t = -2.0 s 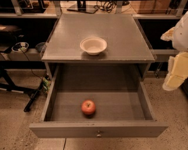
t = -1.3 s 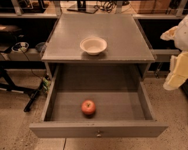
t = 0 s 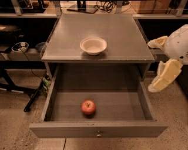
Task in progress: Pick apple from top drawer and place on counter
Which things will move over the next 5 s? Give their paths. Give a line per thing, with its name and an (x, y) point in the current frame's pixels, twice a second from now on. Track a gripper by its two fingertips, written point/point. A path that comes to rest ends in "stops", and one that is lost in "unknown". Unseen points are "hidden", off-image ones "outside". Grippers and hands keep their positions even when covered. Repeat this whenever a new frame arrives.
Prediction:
robot gripper: (148, 44)/(149, 89) (141, 50)/(140, 93) (137, 53)/(135, 95) (132, 56)/(124, 95) (128, 59)/(117, 97) (125, 64)/(112, 99) (121, 68)/(107, 101) (119, 71)/(104, 103) (117, 76)/(102, 107) (116, 77)/(101, 107) (112, 82)/(97, 111)

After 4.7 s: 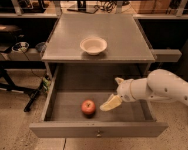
robot gripper: (115, 79)/(100, 108) (110, 84)/(96, 112) (103, 88)/(89, 116) (97, 88)/(83, 117) (93, 88)/(78, 117) (91, 88)/(75, 117) (93, 88)/(77, 117) (93, 88)/(78, 117) (89, 91)/(78, 113) (87, 94)/(79, 109) (85, 96)/(79, 109)

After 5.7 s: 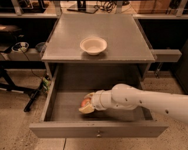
red apple: (88, 105) (86, 102) (84, 98) (83, 91) (84, 86) (86, 83) (93, 78) (104, 69) (112, 61) (118, 55) (120, 52)
robot gripper: (84, 98)/(79, 110) (82, 95)/(77, 107) (79, 91)/(75, 103) (77, 84)/(74, 97) (78, 79)/(74, 92) (79, 75)/(76, 89) (87, 69)/(83, 84) (99, 60)/(93, 75) (108, 52)/(100, 67) (115, 46)/(107, 60) (117, 43)/(108, 56)

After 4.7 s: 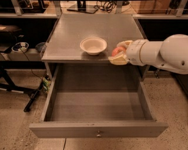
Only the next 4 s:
red apple: (120, 54) (119, 51) (118, 44) (118, 42) (118, 43) (117, 45) stops
robot gripper: (117, 46)/(108, 58) (116, 42)/(108, 55) (115, 36)/(107, 49) (114, 34)/(107, 47) (114, 36)/(108, 47) (114, 37)/(108, 49) (113, 37)/(108, 49) (114, 37)/(107, 49) (115, 36)/(107, 50)

